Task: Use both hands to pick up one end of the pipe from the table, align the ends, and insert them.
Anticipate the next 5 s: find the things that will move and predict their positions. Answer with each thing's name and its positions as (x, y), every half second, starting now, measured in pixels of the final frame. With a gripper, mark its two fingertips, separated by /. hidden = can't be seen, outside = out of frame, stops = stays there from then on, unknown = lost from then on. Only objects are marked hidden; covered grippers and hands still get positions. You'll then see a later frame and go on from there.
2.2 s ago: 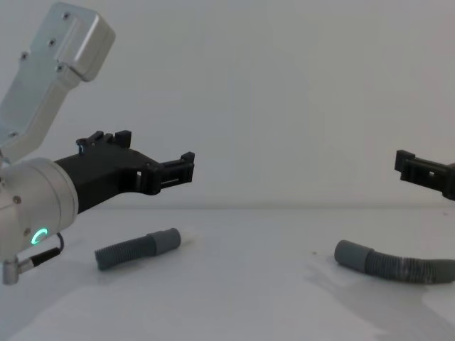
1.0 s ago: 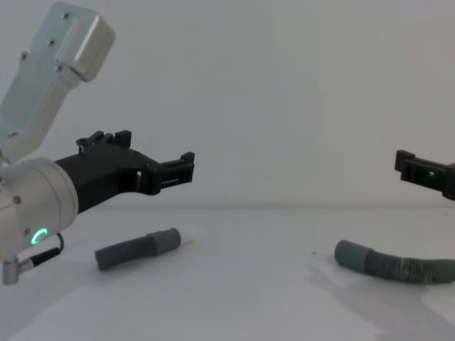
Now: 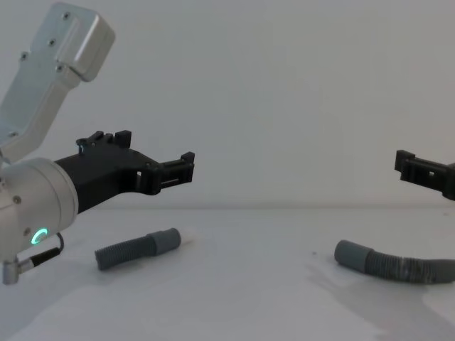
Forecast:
left gripper: (189, 158)/(125, 136) (192, 160)/(131, 138) (180, 164)/(123, 144) (160, 169)/(105, 149) (154, 185)/(107, 164) (149, 208)/(108, 184) (145, 217)/(105, 193) (145, 223)/(106, 199) (145, 229)/(107, 206) (144, 236)/(108, 211) (152, 242)/(118, 216)
right gripper: (400, 159)/(454, 141) (383, 165)/(443, 145) (353, 171)/(410, 144) (331, 177)/(379, 141) (326, 191)/(364, 151) (335, 203)/(368, 164) (347, 212)/(379, 174) (355, 222)/(387, 184) (358, 236)/(390, 200) (361, 247)/(392, 215) (368, 251)/(398, 220)

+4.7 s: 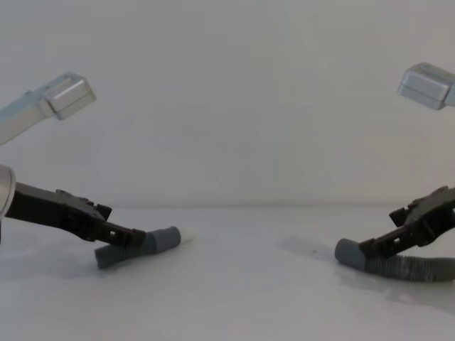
left gripper: (142, 239)/(108, 213) (159, 244)/(125, 218) (165, 254)/(132, 229) (150, 255)/(117, 231) (148, 250)/(116, 227) stops
right gripper: (363, 249)/(394, 217) (370, 252)/(400, 222) (375, 256)/(405, 227) (377, 265)/(407, 235) (381, 272)/(409, 242) (381, 272)/(408, 243) (382, 267)/(402, 246) (384, 264)/(399, 247) (386, 263)/(398, 248) (388, 261)/(397, 249) (381, 267)/(402, 244)

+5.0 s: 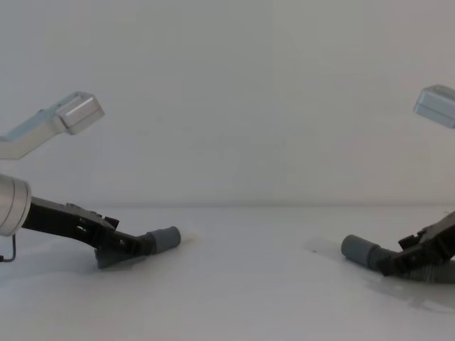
left gripper: (147, 247)/(115, 224) (147, 247)/(115, 224) (147, 247)/(115, 224) (147, 247)/(115, 224) (147, 247)/(115, 224) (148, 247)/(116, 224) (154, 248)/(121, 226) (155, 253)/(123, 231) (151, 256)/(123, 236) (144, 254)/(127, 241) (142, 253)/(129, 242)
right gripper: (381, 267)/(402, 244) (377, 271)/(404, 242) (372, 273)/(400, 243) (374, 271)/(393, 248) (379, 265)/(388, 251) stops

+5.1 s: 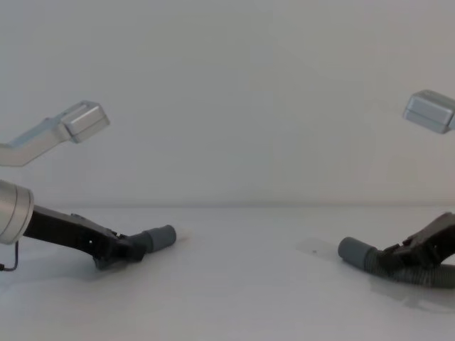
gray corrugated pipe with white connector: (140, 245) (140, 245) (154, 236) (167, 217) (173, 186) (167, 149) (163, 138) (168, 139) (188, 142) (206, 150) (217, 162)
gray corrugated pipe: (397, 268) (397, 268) (384, 261) (373, 246) (377, 221) (405, 195) (438, 177) (437, 172) (426, 157) (412, 146) (397, 141)
left gripper: (141, 253)/(129, 242) (141, 253)/(129, 242) (155, 245)/(141, 234) (170, 229)/(154, 216) (177, 199)/(159, 186) (172, 163)/(152, 152) (168, 152)/(148, 141) (172, 153)/(153, 141) (192, 156)/(174, 139) (206, 165)/(193, 142) (214, 179)/(207, 149)
right gripper: (381, 262)/(387, 252) (381, 262)/(387, 252) (366, 254)/(373, 244) (356, 237)/(364, 226) (363, 211)/(372, 200) (393, 181)/(404, 171) (426, 160)/(440, 151) (425, 155)/(440, 146) (413, 144)/(426, 130) (394, 135)/(405, 119) (374, 135)/(384, 116)

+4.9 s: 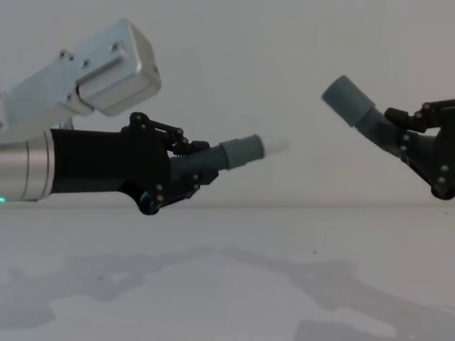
gray corrugated pipe with white connector: (217, 158) (218, 178) (213, 187) (210, 191) stops
gray corrugated pipe: (399, 140) (387, 147) (388, 150) (395, 179) (402, 207) (408, 234) (395, 233) (383, 229) (375, 221) (368, 213) (365, 211)
left gripper: (215, 175)/(206, 146) (211, 194)/(210, 162) (203, 202)/(206, 170) (200, 206)/(205, 173) stops
right gripper: (376, 131)/(387, 114) (366, 148)/(372, 126) (365, 150)/(370, 129) (373, 184)/(377, 164) (379, 212)/(382, 192) (385, 240)/(387, 220) (372, 238)/(374, 218) (360, 234)/(362, 215) (351, 226)/(352, 207) (344, 217)/(345, 198) (340, 214)/(342, 196)

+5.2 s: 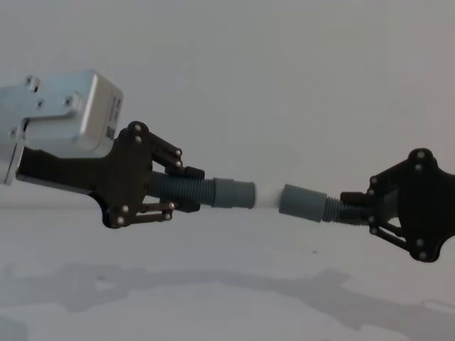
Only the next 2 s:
gray corrugated pipe: (365, 212) (363, 212) (358, 210) (356, 208) (354, 206)
right gripper: (340, 215)/(341, 197) (338, 216)/(340, 198) (333, 213)/(335, 195) (331, 211)/(333, 193) (329, 208)/(331, 190)

